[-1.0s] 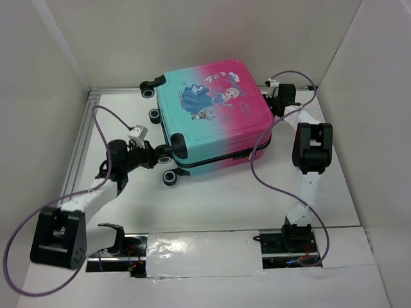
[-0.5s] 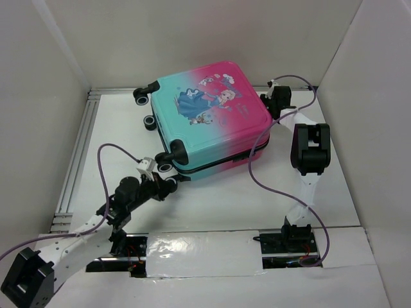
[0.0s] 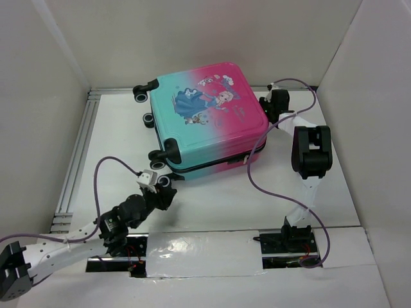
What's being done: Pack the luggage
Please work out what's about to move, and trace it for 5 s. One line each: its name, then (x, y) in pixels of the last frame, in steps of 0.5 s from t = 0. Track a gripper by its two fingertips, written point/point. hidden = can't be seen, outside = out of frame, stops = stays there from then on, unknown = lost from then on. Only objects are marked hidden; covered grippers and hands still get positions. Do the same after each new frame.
pink and teal suitcase: (205, 121) (205, 121) (205, 121) (207, 120) (211, 118) (208, 120) (207, 122) (208, 126) (209, 127) (209, 128) (204, 132)
robot's left gripper: (171, 187)/(176, 189) (147, 168)/(155, 170) (158, 167)/(165, 171) (168, 160)/(172, 163) (171, 158)/(171, 158) (169, 165)/(169, 165) (186, 179)/(186, 179) (217, 176)/(217, 176) (239, 176)/(239, 176) (248, 176)/(248, 176) (239, 177)/(256, 192)
robot's right gripper: (251, 117)/(253, 118) (251, 117)/(253, 117) (251, 117)/(253, 117) (253, 116)/(254, 116) (255, 115)/(257, 116) (253, 116)/(255, 116) (252, 118)/(254, 119) (253, 124)/(255, 124) (254, 128)/(256, 128) (255, 128)/(257, 129) (252, 134)/(267, 139)

